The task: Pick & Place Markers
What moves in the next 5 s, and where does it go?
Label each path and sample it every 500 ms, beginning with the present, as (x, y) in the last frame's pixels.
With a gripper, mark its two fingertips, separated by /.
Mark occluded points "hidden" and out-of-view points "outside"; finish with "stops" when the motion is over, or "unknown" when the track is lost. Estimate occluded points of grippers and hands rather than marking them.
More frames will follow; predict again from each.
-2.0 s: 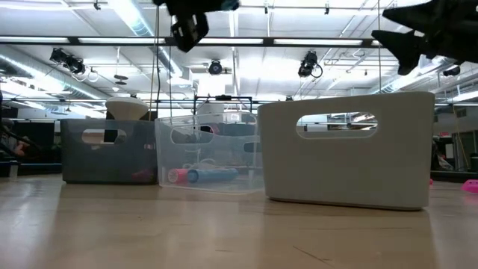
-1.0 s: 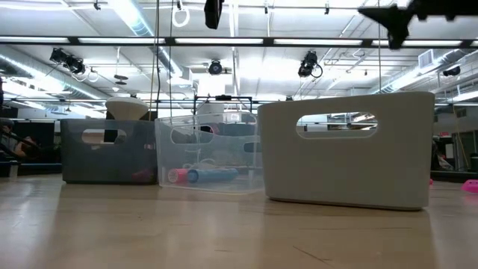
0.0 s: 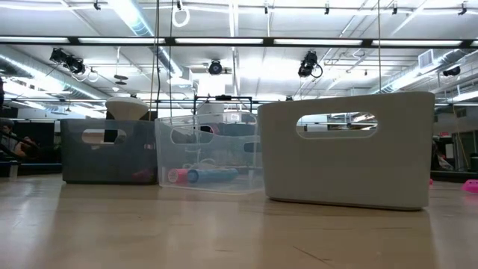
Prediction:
teal marker: hidden hidden hidden hidden hidden (331, 16) (356, 78) (364, 133) hidden hidden hidden
robot's right gripper: outside outside outside outside outside (327, 10)/(329, 12) (343, 97)/(346, 99) (353, 143)/(356, 145) (356, 154)/(365, 157) (336, 147)/(358, 156) (315, 85)/(329, 96)

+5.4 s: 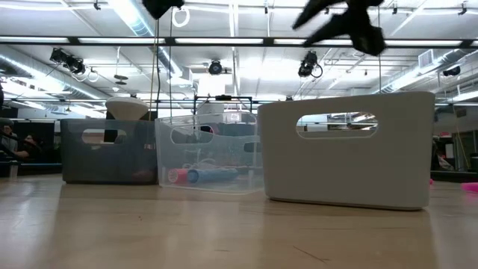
robot's left gripper: (183, 0)/outside (140, 38)/(122, 19) (83, 55)/(55, 37) (30, 63)/outside outside outside outside outside outside outside outside
robot's right gripper: (295, 28)/(302, 42) outside outside outside outside outside outside outside outside outside outside

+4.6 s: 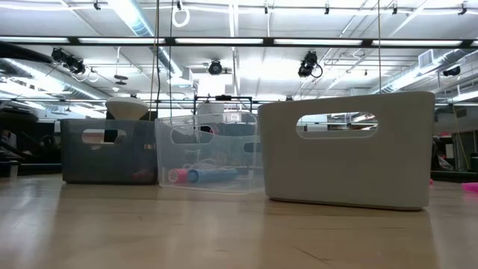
purple marker: hidden hidden hidden (25, 42) (99, 2) hidden hidden hidden hidden hidden hidden
robot's left gripper: outside outside outside (12, 58)/(4, 55) outside outside outside outside outside outside outside

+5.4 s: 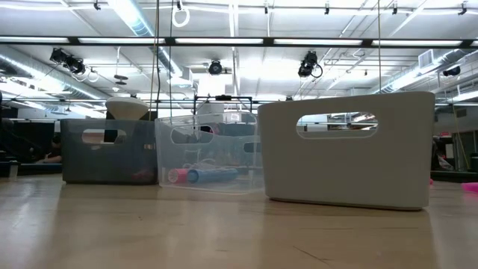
purple marker: hidden hidden (331, 37) (349, 115) hidden hidden hidden hidden hidden hidden hidden
robot's right gripper: outside outside (328, 44)/(329, 45) (343, 121)/(345, 122) (346, 161)/(349, 162) (335, 156)/(354, 163) (328, 144)/(341, 150) (288, 67)/(294, 73) outside outside (330, 17)/(324, 29)

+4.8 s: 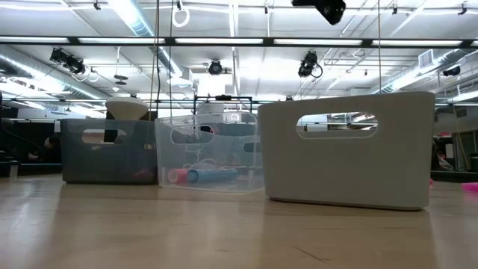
robot's right gripper: outside/(296, 4) (375, 56)/(366, 62) (399, 79)/(389, 82) (403, 118)/(394, 120) (418, 151)/(407, 151) (411, 175)/(401, 175) (412, 184)/(403, 183) (405, 184)/(404, 183) (391, 153)/(391, 153) (356, 114)/(356, 114) (307, 72)/(307, 72)

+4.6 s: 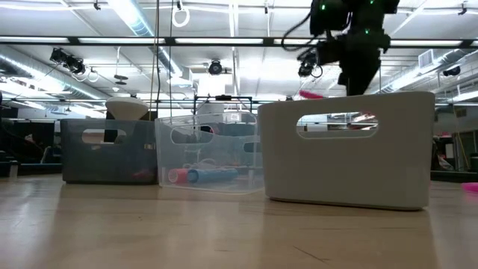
pink marker: (337, 105) hidden hidden hidden hidden hidden hidden hidden (114, 1) (94, 9) (101, 50)
robot's left gripper: outside outside outside outside outside outside outside outside (134, 6)/(135, 5) (100, 17)/(102, 16) (114, 78)/(117, 77)
robot's right gripper: (350, 106)/(350, 107) (295, 58)/(294, 59) outside outside outside outside outside outside outside outside outside

